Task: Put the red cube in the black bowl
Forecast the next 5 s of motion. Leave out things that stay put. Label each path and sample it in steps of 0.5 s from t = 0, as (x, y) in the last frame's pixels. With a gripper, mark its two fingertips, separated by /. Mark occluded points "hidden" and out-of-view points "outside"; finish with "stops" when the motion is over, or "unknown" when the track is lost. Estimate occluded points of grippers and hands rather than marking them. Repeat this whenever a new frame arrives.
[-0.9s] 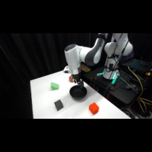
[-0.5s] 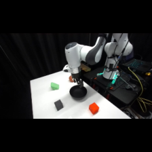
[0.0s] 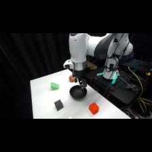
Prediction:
red cube: (94, 108) (94, 108) (94, 108) (94, 108) (94, 108) (93, 108) (92, 107) (93, 106) (92, 99) (87, 92) (82, 88)
gripper: (76, 82)/(82, 89) (84, 88)/(91, 97) (89, 95)/(96, 105) (90, 101)/(97, 112) (92, 102)/(100, 113) (92, 102)/(99, 112) (91, 104)/(96, 111) (91, 104)/(95, 109) (91, 97)/(95, 102) (86, 89)/(90, 94) (81, 85)/(84, 89)

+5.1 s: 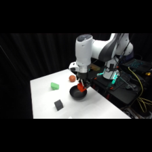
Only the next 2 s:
red cube: (82, 87) (80, 88) (79, 89) (79, 91) (79, 91)
gripper: (80, 85)/(84, 89) (78, 86)/(82, 89) (77, 87)/(80, 90) (76, 86)/(81, 91) (75, 81)/(81, 87)

